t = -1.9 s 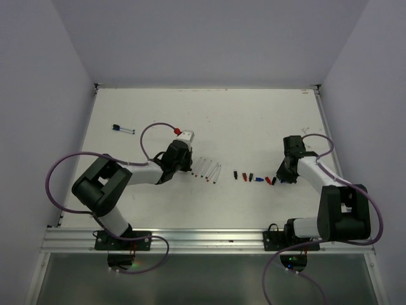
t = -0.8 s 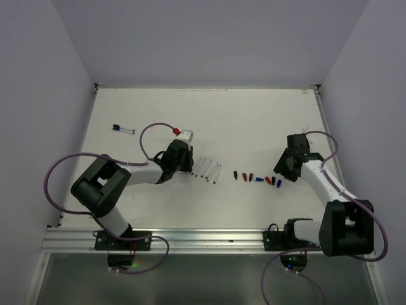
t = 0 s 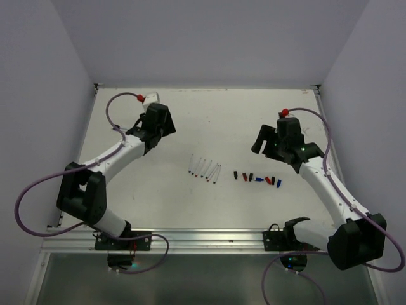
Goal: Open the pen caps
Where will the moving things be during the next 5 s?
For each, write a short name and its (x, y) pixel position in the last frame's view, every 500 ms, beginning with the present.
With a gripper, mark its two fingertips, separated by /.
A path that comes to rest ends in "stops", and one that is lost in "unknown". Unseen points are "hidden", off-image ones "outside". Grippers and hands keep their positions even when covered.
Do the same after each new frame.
white pen with blue tip: (125, 131) hidden (125, 131) (125, 131) (125, 131) (125, 132) (128, 141) (190, 146) (210, 152) (212, 156) (215, 158)
blue pen cap: (115, 128) hidden hidden hidden hidden hidden hidden (209, 134) (216, 139) (218, 142) hidden
robot's left gripper: (159, 129)/(171, 125) (134, 135)/(142, 128) (121, 134)/(126, 128) (120, 133)/(126, 127) (121, 137)/(126, 131) (122, 135)/(123, 134) (123, 150)/(123, 150) (194, 138)/(194, 138) (211, 152)/(211, 152) (214, 156)/(214, 156) (217, 157)/(217, 157)
robot's right gripper: (254, 148)/(271, 153) (239, 146)/(256, 149) (238, 143)/(254, 146) (238, 143)/(254, 146) (238, 143)/(255, 146) (239, 143)/(255, 146) (240, 143)/(256, 147) (231, 145)/(245, 146) (221, 146)/(231, 146) (213, 146)/(224, 147) (212, 144)/(217, 145)

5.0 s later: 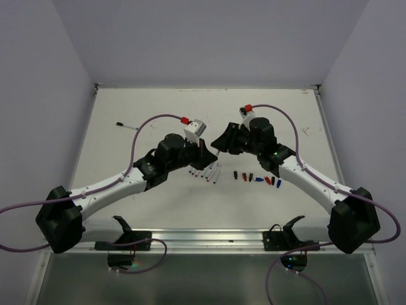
white pen with blue tip: (215, 158) (216, 158) (216, 157) (216, 161) (218, 159) (218, 163) (204, 155) hidden hidden hidden hidden
robot's left gripper: (217, 157)/(217, 157) (215, 157)/(219, 160) (220, 159)/(221, 160) (220, 171)/(220, 171) (221, 154)/(221, 154) (221, 159)/(221, 159) (221, 167)/(221, 167) (175, 157)/(175, 157) (163, 158)/(163, 158) (166, 158)/(166, 158) (167, 160)/(167, 160)
robot's right gripper: (212, 144)/(217, 145) (213, 143)/(214, 143) (212, 140)/(214, 140) (206, 149)/(206, 148) (214, 132)/(216, 132) (215, 136)/(218, 136) (233, 126)/(234, 127) (280, 154)/(283, 155) (287, 174)/(290, 176) (285, 185)/(288, 186) (283, 183)/(289, 186)

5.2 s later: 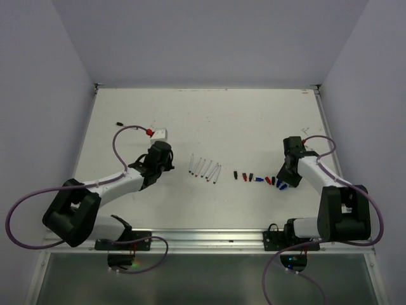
white pen with black tip: (129, 126) (129, 126) (129, 126) (129, 126) (129, 126) (129, 126) (127, 127) (150, 126) (185, 136) (210, 155) (211, 159)
black pen cap: (119, 124) (119, 124) (119, 124) (119, 124) hidden hidden hidden (168, 112) (186, 124) (215, 142) hidden
robot's left gripper: (168, 160)/(168, 160) (177, 160)/(177, 160) (179, 161)/(185, 161) (162, 143)/(178, 140) (131, 134)/(142, 126) (129, 134)/(138, 124) (128, 131)/(128, 130) (134, 136)/(134, 136) (196, 143)/(196, 143) (210, 158)/(210, 158) (212, 162)/(212, 162)
robot's right gripper: (283, 181)/(290, 185) (287, 155)/(298, 161) (282, 149)/(293, 156) (273, 148)/(283, 154) (247, 153)/(256, 156) (246, 151)/(256, 154) (246, 150)/(256, 153) (243, 151)/(253, 153) (227, 149)/(234, 150) (213, 147)/(219, 148) (209, 147)/(211, 147)

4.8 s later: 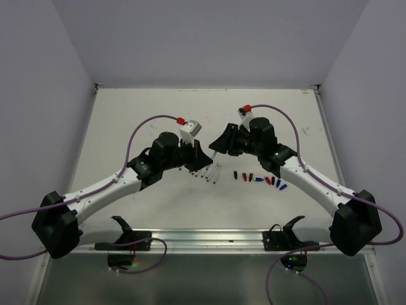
white pen with black tip: (211, 158) (211, 160) (210, 159) (214, 160) (216, 156) (211, 158) (192, 151) hidden hidden hidden hidden
robot's left gripper: (212, 161)/(212, 161) (207, 159)/(216, 164) (214, 163)/(214, 163) (218, 167)/(218, 167) (217, 156)/(217, 156) (216, 165)/(216, 165) (179, 152)/(179, 152) (150, 155)/(150, 155) (159, 159)/(159, 159) (173, 154)/(173, 154) (176, 153)/(177, 153)
robot's right gripper: (210, 146)/(215, 147) (208, 147)/(210, 147) (207, 144)/(208, 145) (206, 146)/(206, 144) (218, 136)/(220, 137) (240, 126)/(242, 127) (268, 133)/(271, 134) (296, 171)/(298, 173) (294, 182)/(296, 184) (292, 186)/(295, 187) (289, 184)/(296, 189)

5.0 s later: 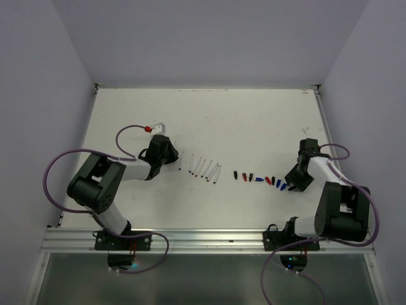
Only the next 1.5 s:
robot's left gripper: (175, 153)/(177, 153) (171, 157)/(177, 155) (165, 155)/(175, 153) (173, 157)/(188, 155)
robot's right gripper: (289, 184)/(296, 190) (287, 179)/(300, 189) (292, 166)/(310, 181) (286, 162)/(305, 176)

